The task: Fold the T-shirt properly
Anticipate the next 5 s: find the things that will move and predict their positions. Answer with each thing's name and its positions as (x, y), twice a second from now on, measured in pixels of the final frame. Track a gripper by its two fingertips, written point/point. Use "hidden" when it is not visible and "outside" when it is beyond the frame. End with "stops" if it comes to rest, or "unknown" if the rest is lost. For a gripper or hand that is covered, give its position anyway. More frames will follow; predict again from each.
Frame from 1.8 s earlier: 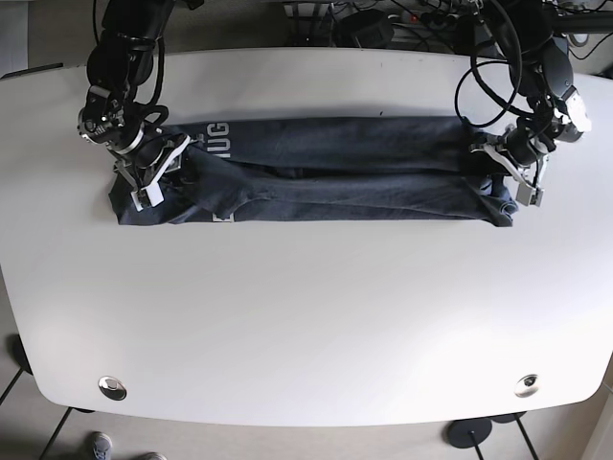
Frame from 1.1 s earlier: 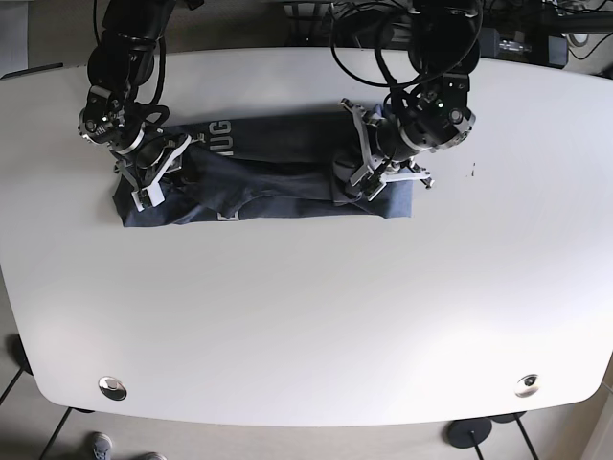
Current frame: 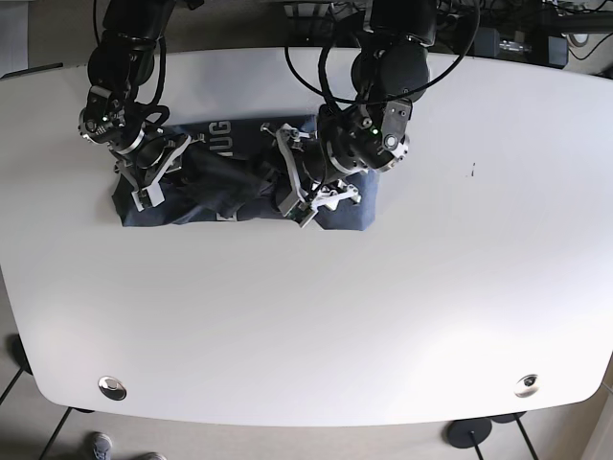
robot's left gripper: (288, 204)/(263, 184) (330, 226)/(303, 204) (372, 177)/(367, 174) (372, 174)/(368, 171) (371, 174)/(366, 171) (371, 174)/(366, 172) (371, 174)/(366, 172) (371, 213)/(366, 210) (372, 243)/(367, 241) (370, 216)/(365, 213) (366, 181)/(365, 181)
robot's right gripper: (192, 181)/(183, 183) (198, 195)/(187, 198) (278, 196)/(245, 211) (282, 193)/(275, 196) (262, 207)/(253, 212) (291, 196)/(260, 208) (264, 219)/(262, 220) (241, 221)/(223, 227) (214, 215)/(183, 228) (128, 203)/(86, 197) (141, 185)/(111, 172)

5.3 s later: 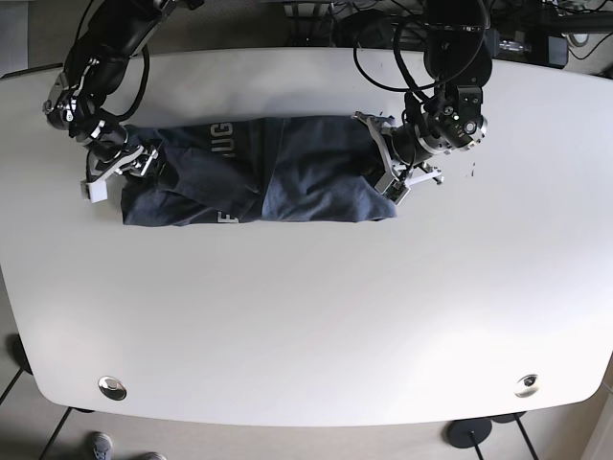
navy T-shirt: (258, 172) (252, 172) (291, 179) (301, 180) (304, 180) (304, 180) (304, 193) (323, 206) (354, 216) (384, 226) (456, 214)
robot's left gripper: (366, 180)/(366, 180) (361, 179)/(360, 178) (347, 186)/(347, 186) (339, 186)/(339, 186) (479, 226)/(479, 226) (362, 195)/(361, 195) (358, 184)/(358, 184) (341, 252)/(341, 252) (370, 305)/(338, 293) (337, 248)/(306, 235) (505, 238)/(480, 227)
robot's right gripper: (170, 184)/(145, 178) (153, 182)/(150, 181) (247, 185)/(242, 188) (313, 185)/(290, 194) (368, 169)/(339, 191) (271, 236)/(248, 245) (243, 222)/(241, 222) (253, 198)/(251, 199) (272, 196)/(270, 197) (220, 220)/(218, 221) (224, 225)/(222, 225)

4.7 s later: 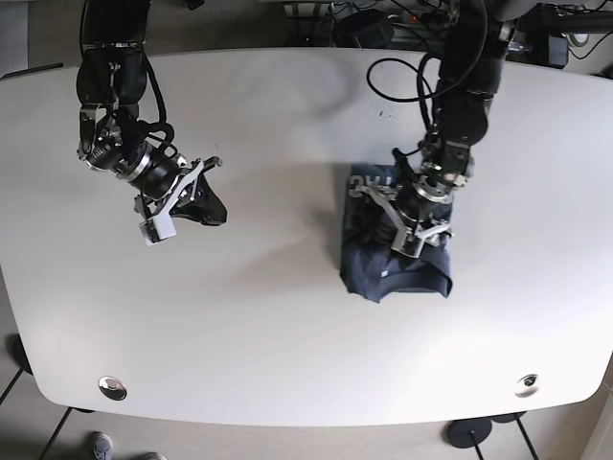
navy T-shirt: (397, 230) (496, 203) (596, 175) (594, 180) stops
white printed T-shirt: hidden hidden hidden hidden hidden hidden (325, 267) (328, 258) (335, 234) (342, 210) (343, 205)
robot's left gripper: (405, 250)/(376, 237) (562, 222)/(538, 213) (611, 195)/(589, 185) (541, 262)/(514, 243) (403, 257)/(371, 238) (390, 134)/(355, 117) (433, 210)/(396, 198) (484, 217)/(447, 209) (535, 233)/(501, 231) (536, 231)/(502, 230) (527, 217)/(494, 217)
robot's right gripper: (220, 221)/(218, 222) (225, 225)/(223, 225) (229, 220)/(227, 221) (198, 216)/(196, 217) (176, 220)/(174, 221) (184, 126)/(181, 127) (297, 190)/(259, 219) (327, 207)/(326, 209) (358, 134)/(347, 152) (340, 273)/(295, 306) (305, 275)/(264, 288)

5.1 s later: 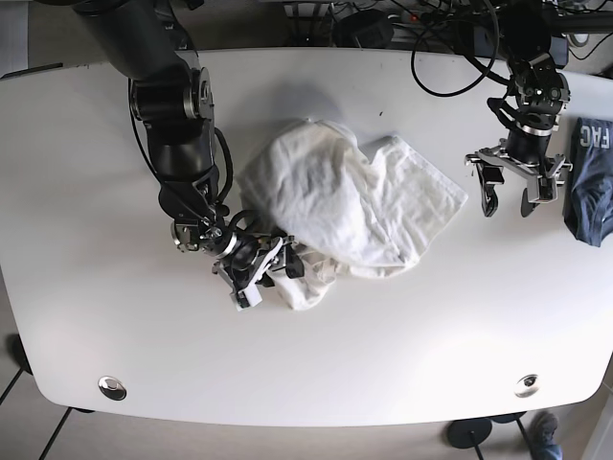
navy T-shirt: (594, 180) (594, 180) (594, 180) (595, 189) (600, 278) hidden hidden hidden hidden hidden hidden
white printed T-shirt: (343, 205) (274, 213) (282, 169) (282, 169) (279, 173) (264, 216) (234, 293) (209, 360) (236, 345) stops
robot's left gripper: (526, 217)/(493, 216) (491, 224)/(457, 219) (452, 224)/(418, 215) (452, 222)/(418, 212) (453, 216)/(419, 206) (388, 166)/(357, 149) (384, 165)/(352, 147) (374, 233)/(339, 218) (319, 240)/(287, 218) (309, 252)/(279, 239) (281, 260)/(253, 245)
robot's right gripper: (299, 271)/(271, 280) (204, 217)/(201, 218) (204, 192)/(168, 199) (196, 221)/(159, 228) (216, 206)/(214, 207) (197, 301)/(195, 303) outside outside outside outside outside

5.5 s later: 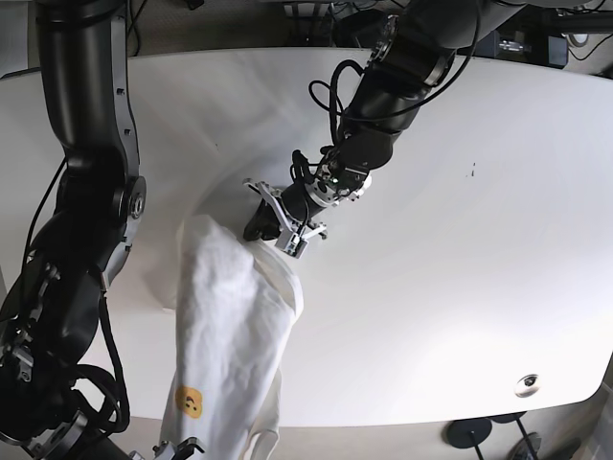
white printed T-shirt: (233, 345) (242, 353) (362, 393) (378, 344) (339, 260) (337, 211) (337, 211) (337, 211) (325, 215) (278, 264) (284, 378)
robot's left gripper: (259, 247)/(257, 246) (318, 282)/(317, 281) (502, 382)/(500, 382) (567, 391)/(565, 391) (498, 220)/(497, 219) (512, 175)/(510, 174) (511, 175)/(510, 174) (511, 177)/(510, 176) (513, 184)/(512, 184) (489, 338)/(487, 338) outside
robot's right gripper: outside outside outside (169, 426)/(165, 427) (157, 207)/(154, 206) (176, 173)/(129, 177) (228, 258)/(185, 262) (281, 256)/(249, 263) (229, 256)/(227, 257) (157, 341)/(155, 342) outside

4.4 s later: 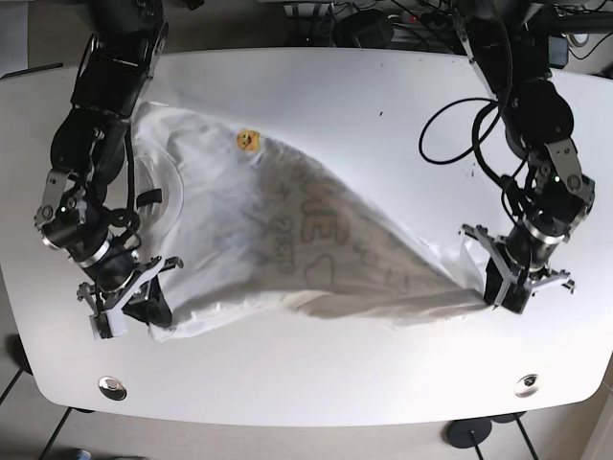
white printed T-shirt: (278, 234) (278, 385) (306, 347) (316, 267) (314, 247) (310, 243) (310, 243) (309, 244) (304, 244) stops
robot's left gripper: (494, 306)/(493, 306) outside (482, 326)/(481, 325) (467, 212)/(466, 210) (499, 261)/(481, 248) (479, 207)/(460, 195) (477, 186)/(459, 179) (459, 186)/(458, 185) (550, 247)/(549, 247) (546, 298)/(545, 297) (503, 258)/(502, 257)
robot's right gripper: (165, 319)/(163, 320) outside (121, 326)/(118, 326) (145, 202)/(143, 203) (148, 171)/(146, 171) (152, 165)/(149, 166) (152, 167)/(149, 167) (152, 166)/(150, 166) (157, 169)/(155, 169) (153, 169)/(151, 170) (147, 168)/(145, 168)

